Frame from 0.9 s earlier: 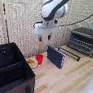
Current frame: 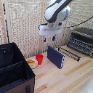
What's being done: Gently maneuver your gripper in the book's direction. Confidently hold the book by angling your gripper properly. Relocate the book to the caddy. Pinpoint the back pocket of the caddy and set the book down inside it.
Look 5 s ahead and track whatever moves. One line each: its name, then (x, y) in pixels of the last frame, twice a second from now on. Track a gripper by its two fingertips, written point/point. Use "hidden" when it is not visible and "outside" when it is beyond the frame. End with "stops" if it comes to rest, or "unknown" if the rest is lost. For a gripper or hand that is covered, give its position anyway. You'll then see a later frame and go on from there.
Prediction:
dark blue book: (55, 57) (55, 57) (55, 57) (55, 57) (56, 57) (56, 57) (56, 54) (55, 48) (55, 42) (56, 36) (56, 30)
gripper: (54, 40)/(46, 41) (54, 43)/(47, 44) (57, 45)/(50, 47) (57, 49)/(51, 50) (57, 52)/(51, 53) (54, 53)/(52, 53) (54, 52)/(51, 52) (53, 46)/(50, 46) (53, 38)/(50, 38) (55, 31)/(52, 31) (57, 26)/(54, 26)

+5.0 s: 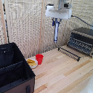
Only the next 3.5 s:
dark blue book: (56, 30) (49, 30) (42, 30) (34, 29) (27, 27) (18, 29) (11, 34) (5, 42)
gripper: (57, 26)/(54, 26) (53, 28)/(50, 28) (47, 25)/(45, 24) (43, 20)/(41, 18) (35, 21)/(33, 19) (26, 24)/(24, 22) (19, 28)/(17, 25) (14, 37)/(12, 34)

